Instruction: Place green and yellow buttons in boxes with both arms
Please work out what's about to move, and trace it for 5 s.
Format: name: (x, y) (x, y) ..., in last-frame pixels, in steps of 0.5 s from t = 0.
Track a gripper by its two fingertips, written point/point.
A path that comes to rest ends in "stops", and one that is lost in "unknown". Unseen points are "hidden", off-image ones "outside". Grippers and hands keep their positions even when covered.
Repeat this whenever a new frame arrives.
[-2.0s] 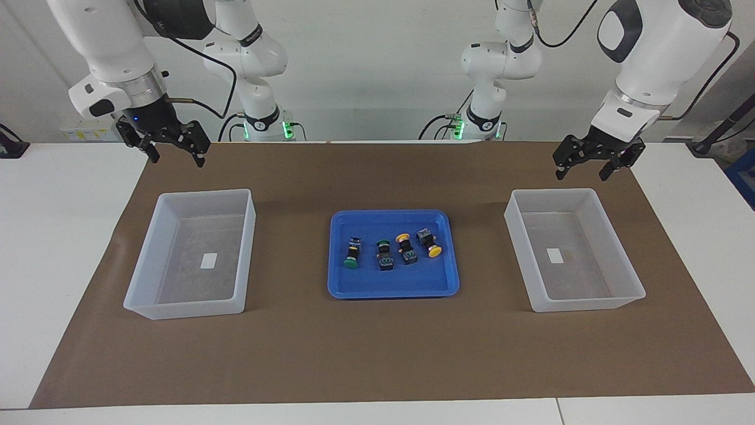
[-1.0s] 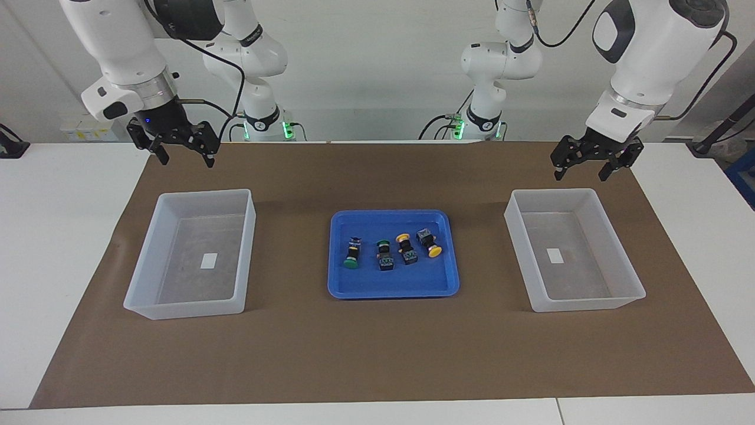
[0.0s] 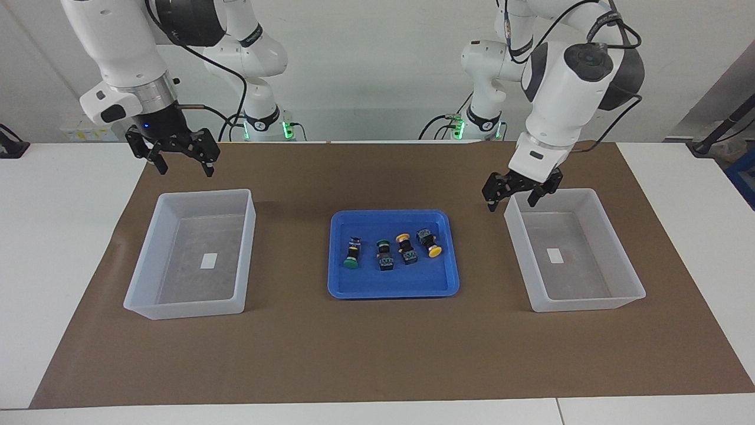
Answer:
green mushroom-head button: (353, 253) (353, 253) (353, 253) (353, 253) (353, 253) (353, 253) (353, 253) (346, 248) (302, 238) (255, 232) (225, 234)
yellow button: (428, 242) (428, 242) (428, 242) (428, 242) (428, 242) (428, 242) (428, 242) (428, 242) (428, 242) (430, 243) (451, 245)
robot's left gripper: (487, 214)/(523, 209) (465, 229)/(498, 222) (450, 232)/(480, 223) (434, 238)/(462, 226) (422, 247)/(449, 234) (418, 245)/(444, 231) (418, 248)/(440, 234) (422, 247)/(435, 239) (423, 247)/(434, 240) (426, 247)/(438, 239) (458, 248)/(470, 240)
robot's right gripper: (167, 173)/(210, 176) (194, 191)/(236, 194) (251, 207)/(290, 210) (289, 228)/(325, 233) (314, 242)/(349, 247) (334, 245)/(366, 251) (344, 247)/(365, 250) (345, 244)/(356, 246) (300, 229)/(311, 232) (243, 223)/(255, 226) (209, 227)/(221, 229)

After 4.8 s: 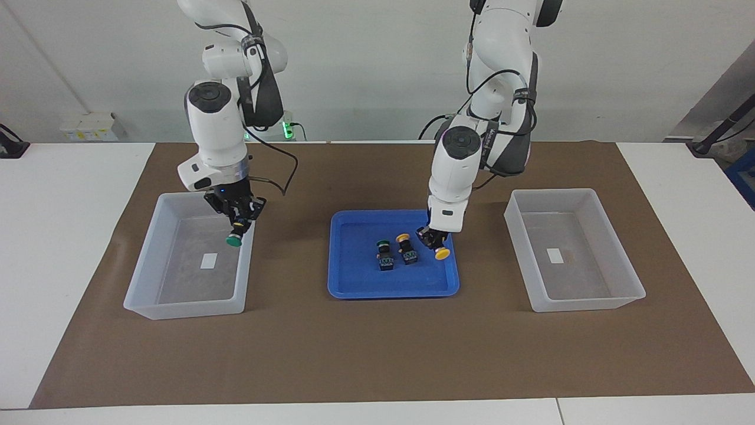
green mushroom-head button: (237, 233) (204, 236) (198, 243) (191, 243) stops
yellow button: (435, 244) (479, 246) (517, 237) (529, 234) (547, 229) (543, 243) (537, 256) stops
robot's left gripper: (442, 249)/(454, 241) (474, 247)/(487, 240) (508, 239)/(522, 234) (529, 229)/(544, 225) (541, 225)/(556, 223) (548, 227)/(564, 225) (549, 227)/(569, 224) (545, 228)/(564, 225) (516, 228)/(534, 223) (497, 228)/(513, 221) (485, 228)/(501, 221)
robot's right gripper: (218, 226)/(230, 228) (200, 230)/(212, 232) (195, 238)/(206, 239) (181, 235)/(212, 239) (169, 229)/(206, 233) (211, 229)/(249, 231) (274, 237)/(311, 237) (325, 249)/(360, 247) (358, 255)/(392, 252) (367, 260)/(399, 257) (368, 260)/(396, 257)

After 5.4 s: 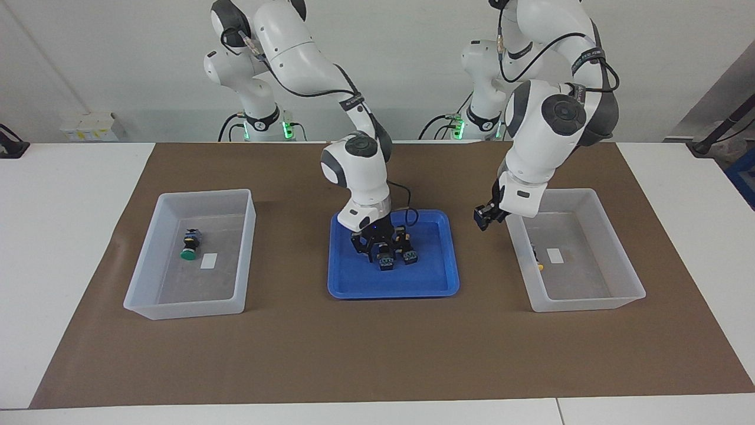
small-capped green button: (385, 255) (348, 248) (283, 234) (241, 228) (214, 229) (208, 233) (208, 241) stops
yellow button: (407, 248) (407, 248) (407, 248) (407, 248) (407, 248) (407, 248) (407, 248) (407, 248) (439, 240) (460, 233) (496, 228)
robot's left gripper: (476, 232)/(491, 224) (463, 242)/(477, 234) (435, 245)/(449, 238) (415, 253)/(430, 248) (407, 253)/(425, 247) (398, 254)/(416, 248) (399, 256)/(414, 251) (402, 254)/(415, 250) (430, 248)/(444, 242) (461, 233)/(476, 227) (494, 229)/(510, 225)
robot's right gripper: (376, 262)/(390, 260) (348, 253)/(364, 253) (284, 237)/(300, 237) (223, 230)/(240, 230) (202, 232)/(218, 231) (200, 242)/(216, 241) (202, 245)/(217, 244) (196, 245)/(214, 244) (193, 245)/(215, 243) (170, 234)/(208, 233) (157, 214)/(199, 214)

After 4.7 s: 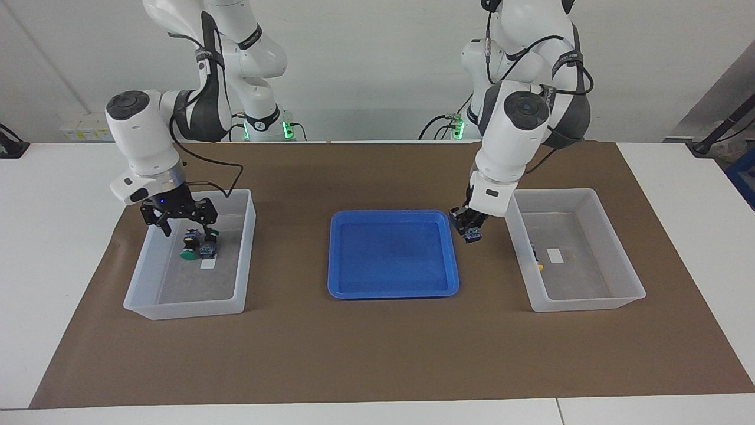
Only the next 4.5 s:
yellow button: (470, 229) (521, 228) (545, 230) (555, 232) (544, 242) (535, 249) stops
robot's left gripper: (478, 230)/(493, 224) (514, 230)/(530, 227) (543, 230)/(560, 229) (551, 228)/(568, 228) (550, 227)/(567, 227) (548, 226)/(570, 226) (548, 226)/(570, 226) (541, 226)/(566, 226) (537, 223)/(574, 223) (549, 211)/(589, 211)
robot's right gripper: (160, 226)/(201, 225) (171, 205)/(213, 207) (176, 180)/(217, 182) (169, 172)/(211, 176) stops

